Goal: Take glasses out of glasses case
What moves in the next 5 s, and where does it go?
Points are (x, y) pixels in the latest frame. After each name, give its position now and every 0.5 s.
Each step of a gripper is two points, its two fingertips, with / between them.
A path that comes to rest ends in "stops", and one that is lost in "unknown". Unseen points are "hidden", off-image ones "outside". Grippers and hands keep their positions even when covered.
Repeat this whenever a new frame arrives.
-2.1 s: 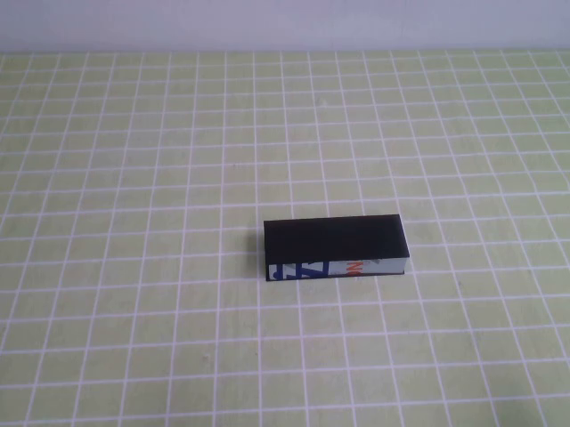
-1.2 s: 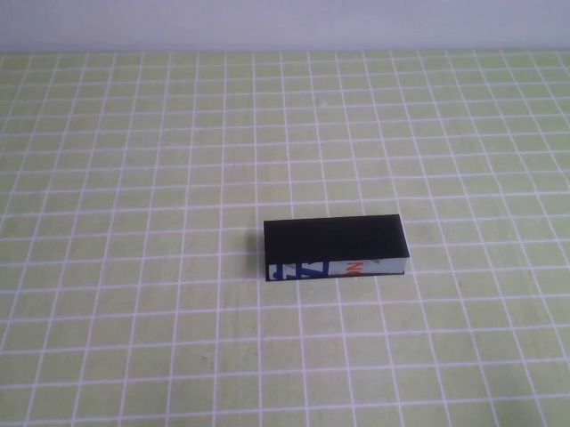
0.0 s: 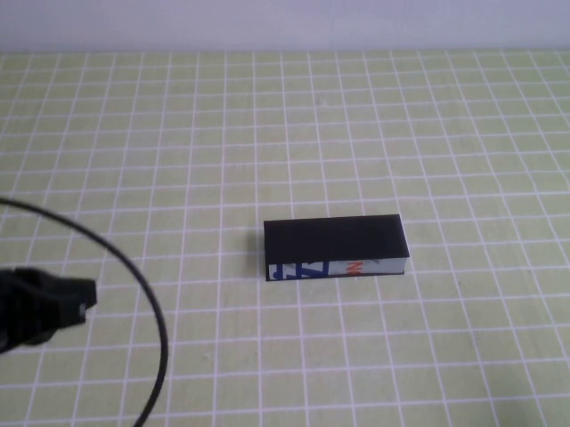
robot's left gripper: (84, 300)/(84, 300) (217, 211)/(217, 211) (262, 190)/(262, 190) (270, 215)/(270, 215) (270, 215)/(270, 215) (272, 216)/(272, 216) (272, 216)/(272, 216) (273, 216)/(273, 216) stops
robot's right gripper: outside outside outside outside outside (519, 274)/(519, 274) (355, 278)/(356, 276) (331, 268)/(337, 239) (334, 272)/(337, 244) (336, 258)/(337, 242) (336, 229)/(336, 226)

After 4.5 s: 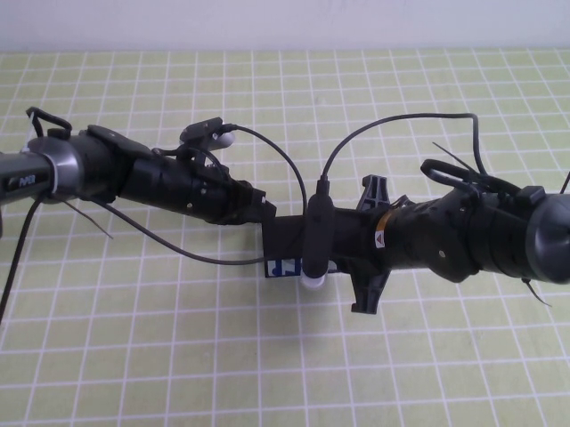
robot's left gripper: (274, 216)/(274, 216) (274, 221)/(274, 221) (270, 217)/(270, 217) (266, 194)/(266, 194) (257, 194)/(257, 194) (275, 255)/(275, 255) (266, 236)/(266, 236) (292, 269)/(292, 269) (280, 241)/(280, 241) stops
robot's right gripper: (336, 257)/(337, 244) (336, 227)/(336, 225) (336, 236)/(336, 234) (335, 244)/(335, 242) (337, 235)/(337, 233) (346, 245)/(346, 243) (336, 230)/(336, 229) (335, 229)/(335, 228) (333, 229)/(333, 228) (331, 229)/(332, 228) (319, 208)/(329, 187)

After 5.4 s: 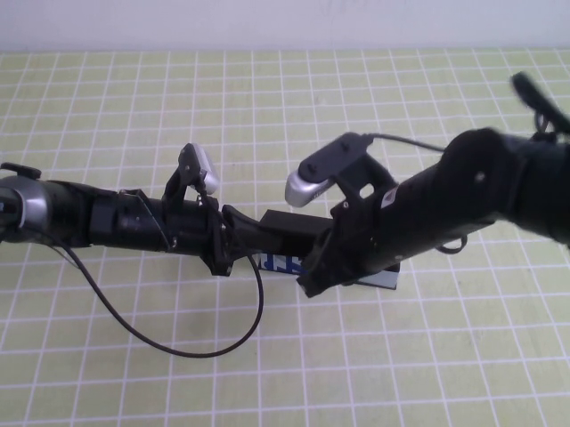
black glasses case with printed side: (331, 249) (331, 244) (331, 244) (331, 243) (331, 232) (332, 218) stops
robot's right gripper: (309, 266)/(310, 265) (325, 195)/(325, 195) (307, 211)/(307, 211) (318, 267)/(318, 267) (320, 215)/(320, 215) (338, 197)/(338, 197) (329, 184)/(329, 183) (327, 229)/(330, 219) (327, 234)/(331, 212) (331, 245)/(333, 223) (332, 244)/(333, 228)

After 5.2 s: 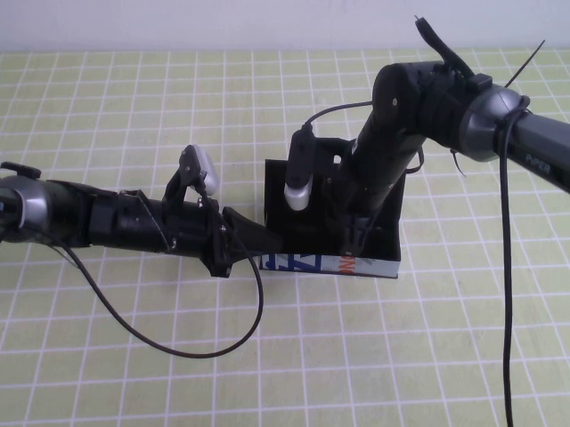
black-framed glasses: (336, 233) (364, 190) (433, 196) (470, 279) (466, 302) (462, 325) (461, 330) stops
robot's left gripper: (280, 245)/(280, 245) (279, 209)/(279, 209) (268, 170)/(268, 170) (266, 172)/(266, 172) (264, 179)/(264, 179) (220, 147)/(220, 147) (106, 225)/(106, 225) (30, 347)/(30, 347) (16, 362)/(16, 362) stops
robot's right gripper: (331, 239)/(331, 234) (335, 191)/(336, 189) (462, 163)/(464, 162) (466, 298)/(468, 299) (451, 314)/(478, 317) (522, 304)/(530, 303) outside outside outside outside outside

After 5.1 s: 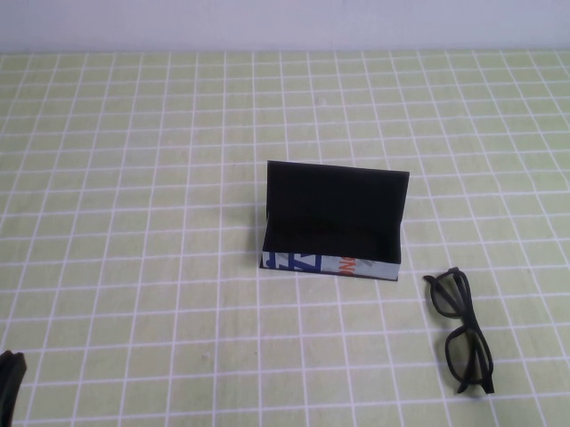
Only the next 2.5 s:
robot's left gripper: (16, 362)/(16, 362) (16, 362)/(16, 362) (16, 362)/(16, 362) outside outside outside

